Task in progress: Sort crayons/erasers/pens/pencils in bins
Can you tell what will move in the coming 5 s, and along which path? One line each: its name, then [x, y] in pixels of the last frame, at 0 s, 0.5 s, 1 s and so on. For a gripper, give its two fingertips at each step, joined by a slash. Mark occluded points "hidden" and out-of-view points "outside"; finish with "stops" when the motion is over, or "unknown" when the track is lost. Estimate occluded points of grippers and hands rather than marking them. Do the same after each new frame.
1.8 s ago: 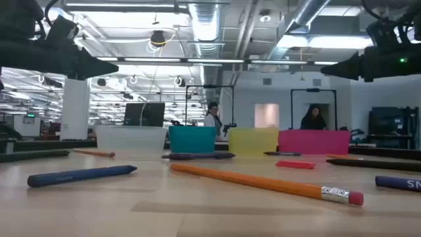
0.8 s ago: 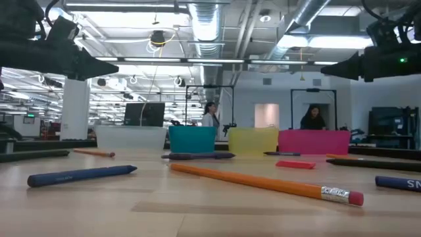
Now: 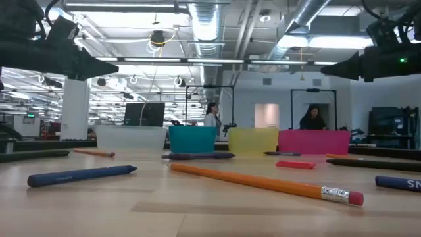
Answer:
robot's left gripper: [118, 72]/[118, 72] [118, 54]/[118, 54] [119, 60]/[119, 60] [118, 62]/[118, 62] [117, 71]/[117, 71] [118, 70]/[118, 70] [118, 68]/[118, 68] [130, 70]/[130, 70] [141, 82]/[141, 82] [129, 111]/[129, 111] [115, 133]/[107, 134]

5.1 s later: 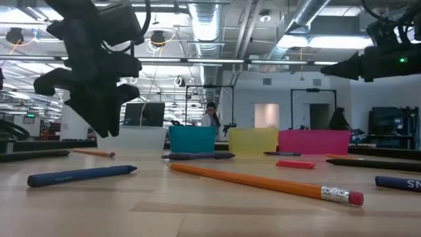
orange pencil with eraser: [94, 153] [94, 153] [98, 150] [101, 147] [105, 141] [132, 95] [174, 82] [195, 104] [205, 120] [205, 126] hidden
robot's left gripper: [114, 137]/[104, 138] [113, 145]/[101, 148] [107, 153]/[96, 154] [99, 160]/[98, 161] [129, 138]/[128, 138] [157, 84]/[157, 83] [193, 60]/[193, 60] [203, 88]/[203, 88] [211, 109]/[211, 109] [209, 118]/[209, 118] [206, 122]/[206, 122]

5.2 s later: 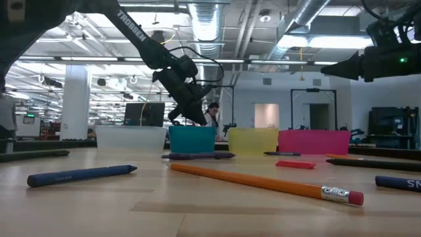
robot's left gripper: [204, 124]/[204, 124] [203, 125]/[206, 124] [206, 107]/[206, 106] [211, 76]/[211, 76] [181, 68]/[181, 68] [175, 67]/[175, 67] [175, 61]/[175, 61] [174, 78]/[174, 78] [174, 81]/[174, 81] stops
robot's right gripper: [323, 72]/[323, 72] [323, 72]/[323, 72] [323, 72]/[323, 72] [323, 72]/[323, 72] [323, 65]/[323, 66] [323, 65]/[323, 65] [317, 95]/[317, 96] [331, 110]/[333, 113] [363, 137]/[366, 141] [377, 168]/[380, 165] [370, 171]/[371, 169]

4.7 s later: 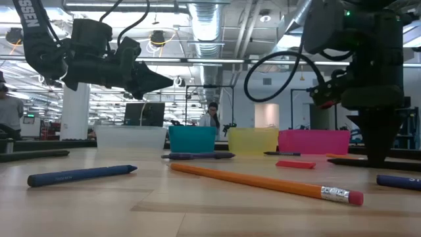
black pen: [376, 165] [374, 163] [351, 160] [297, 156] [255, 152] [258, 153] stops
dark blue crayon: [282, 154] [282, 154] [282, 154] [282, 154] [283, 154] [292, 155] [298, 155] [296, 155] [296, 155] [296, 155] [300, 155]
robot's right gripper: [376, 171]/[377, 169] [370, 170]/[370, 169] [347, 141]/[348, 141] [274, 78]/[275, 79] [260, 91]/[261, 91] [267, 109]/[267, 109] [283, 112]/[283, 113] [286, 142]/[288, 141] [282, 153]/[283, 152] [285, 153]/[285, 153] [281, 146]/[282, 146]

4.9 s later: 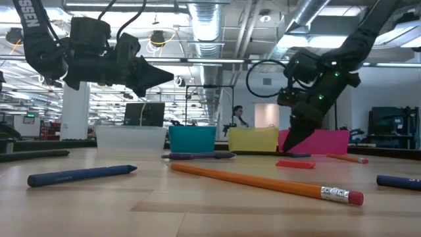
black pen: [261, 153] [261, 153] [261, 153] [263, 151] [263, 138] [273, 126] [285, 115] [306, 119] hidden hidden hidden
dark blue crayon: [298, 155] [308, 156] [317, 157] [322, 157] stops
robot's right gripper: [283, 148]/[284, 148] [282, 149]/[282, 149] [281, 161]/[282, 160] [281, 153]/[280, 153] [278, 137]/[278, 138] [278, 104]/[278, 104] [289, 102]/[289, 101] [324, 114]/[324, 113] [324, 133]/[324, 132] [326, 138]/[325, 136] [322, 114]/[322, 112]

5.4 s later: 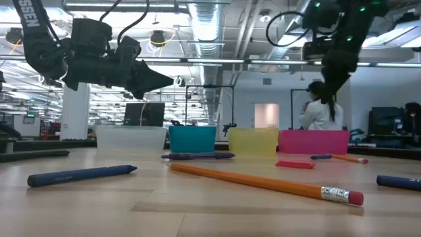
blue pen: hidden hidden hidden hidden hidden hidden [416, 163] [365, 137] [299, 153] [270, 158] [259, 159]
robot's right gripper: [325, 102]/[325, 102] [400, 125]/[400, 126] outside outside outside outside [401, 161]/[401, 161] [329, 129]/[329, 130] [264, 148]/[266, 149] [245, 133]/[248, 138] [264, 103]/[264, 105]

